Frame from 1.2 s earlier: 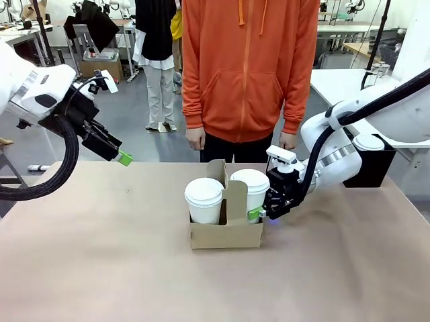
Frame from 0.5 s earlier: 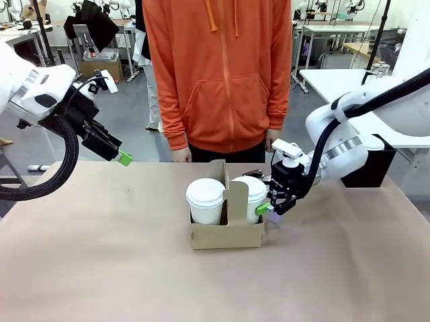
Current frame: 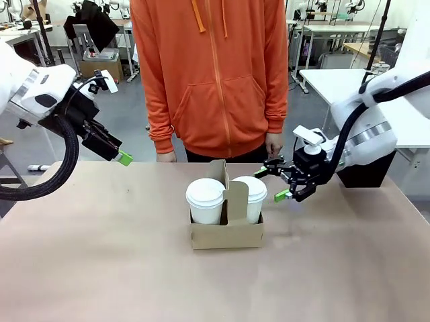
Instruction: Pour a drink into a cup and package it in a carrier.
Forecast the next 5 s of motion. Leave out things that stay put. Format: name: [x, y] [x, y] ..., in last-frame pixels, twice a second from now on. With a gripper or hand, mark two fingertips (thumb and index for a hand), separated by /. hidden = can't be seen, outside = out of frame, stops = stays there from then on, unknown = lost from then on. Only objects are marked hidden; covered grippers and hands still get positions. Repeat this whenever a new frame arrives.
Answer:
brown cardboard cup carrier: [226, 210] [226, 210] [226, 210] [226, 210] [226, 210] [227, 210] [228, 202] [259, 159] [306, 118] [342, 100] [372, 91]
white lidded paper cup: [206, 206] [206, 206] [206, 206] [206, 206] [206, 206] [206, 205] [212, 194] [252, 150] [307, 110] [343, 93] [368, 86]
white lidded paper cup: [247, 203] [247, 203] [247, 203] [247, 203] [247, 203] [248, 203] [251, 194] [277, 148] [315, 106] hidden hidden
hand on the left: [175, 164]/[171, 168] [186, 162]/[182, 167] [197, 157]/[192, 162] [207, 147]/[203, 152] [216, 136]/[213, 142] [226, 149]/[222, 155] [238, 166]/[233, 172] [274, 121]/[268, 126] [322, 81]/[316, 87] [359, 68]/[356, 73] [390, 64]/[391, 67]
hand on the right: [269, 156]/[273, 158] [272, 157]/[275, 160] [274, 157]/[277, 161] [276, 155]/[279, 159] [278, 154]/[280, 157] [274, 146]/[276, 149] [263, 134]/[265, 137] outside outside outside outside
robot's right gripper: [256, 178]/[275, 198] [308, 154]/[313, 168] [363, 152]/[358, 161] stops

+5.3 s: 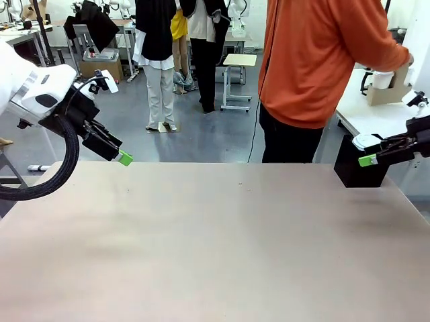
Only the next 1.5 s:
hand on the left: [409, 61]/[412, 64] [372, 86]/[372, 89] [334, 110]/[333, 114] [297, 135]/[293, 139]

